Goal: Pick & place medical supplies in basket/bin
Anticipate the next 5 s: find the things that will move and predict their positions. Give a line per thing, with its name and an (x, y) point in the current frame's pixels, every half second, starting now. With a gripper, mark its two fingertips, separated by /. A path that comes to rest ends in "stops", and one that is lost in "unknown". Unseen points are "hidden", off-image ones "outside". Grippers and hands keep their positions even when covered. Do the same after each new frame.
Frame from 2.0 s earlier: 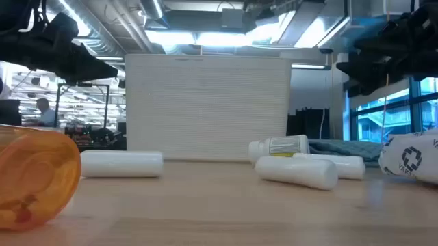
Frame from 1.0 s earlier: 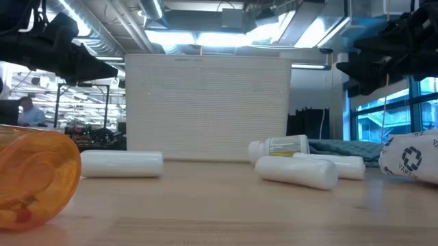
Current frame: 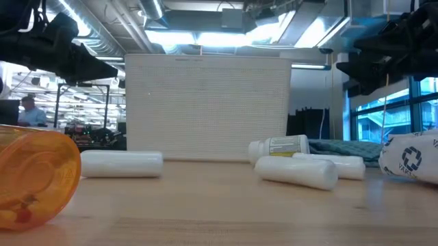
robot's left gripper: (118, 74)/(118, 73) (118, 74)/(118, 73) (118, 73)/(119, 72) (118, 73)/(119, 72) (118, 74)/(119, 72) (119, 72)/(118, 68) (115, 78)/(119, 72) (114, 80)/(119, 71) (118, 73)/(120, 64) (117, 5)/outside (142, 2)/outside
robot's right gripper: (356, 40)/(339, 62) (347, 44)/(336, 66) (337, 49)/(334, 72) (335, 58)/(335, 80) stops

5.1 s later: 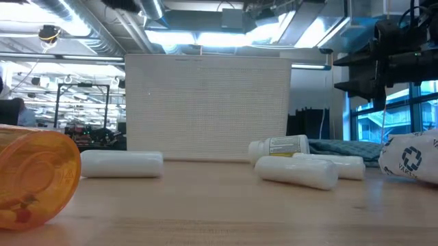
robot's left gripper: (138, 12)/(129, 2) (42, 59)/(47, 48) outside outside outside outside outside outside (199, 46)/(200, 46) (194, 81)/(189, 85) (194, 84)/(187, 86)

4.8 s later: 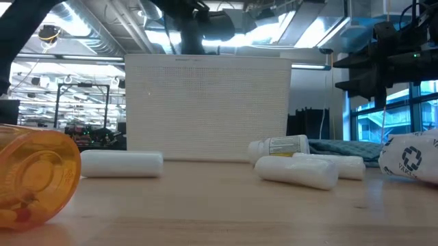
robot's left gripper: (194, 85)/(187, 87) (192, 81)/(185, 83) (192, 104)/(185, 105) (191, 126)/(184, 127) (193, 127)/(182, 128) (195, 115)/(185, 117) (184, 44)/(179, 51) outside outside outside outside

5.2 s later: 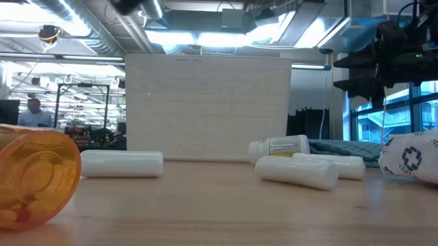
orange translucent pill bottle: (36, 176) (36, 176) (36, 176) (36, 176) (36, 176) (36, 176) (36, 176) (42, 174) (118, 102) (195, 30) (225, 8)
robot's left gripper: outside outside outside outside outside (55, 101)/outside outside outside (33, 115)/outside outside (208, 40)/(212, 37)

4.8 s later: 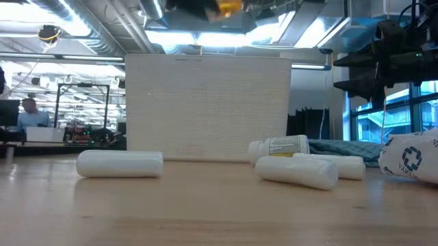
robot's left gripper: (212, 19)/(218, 12) (199, 76)/(201, 75) (187, 118)/(186, 118) (182, 141)/(180, 142) (179, 140)/(176, 143) (181, 113)/(179, 116) (196, 32)/(196, 28) outside (265, 78)/(268, 79) (264, 133)/(268, 142) (268, 149)/(270, 155)

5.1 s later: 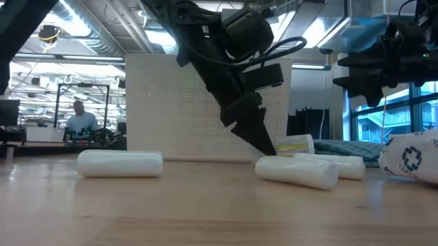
white medicine bottle with yellow label: (284, 150) (276, 150) (283, 126) (253, 13) (212, 20) hidden hidden hidden hidden hidden hidden
robot's left gripper: (268, 150)/(270, 157) (257, 162)/(257, 170) (262, 140)/(265, 141) (249, 13)/(253, 2) (202, 52)/(205, 51) (188, 108)/(187, 109) (179, 139)/(176, 140) (174, 141)/(171, 143) (169, 139)/(163, 142) (180, 101)/(176, 105) (200, 1)/outside

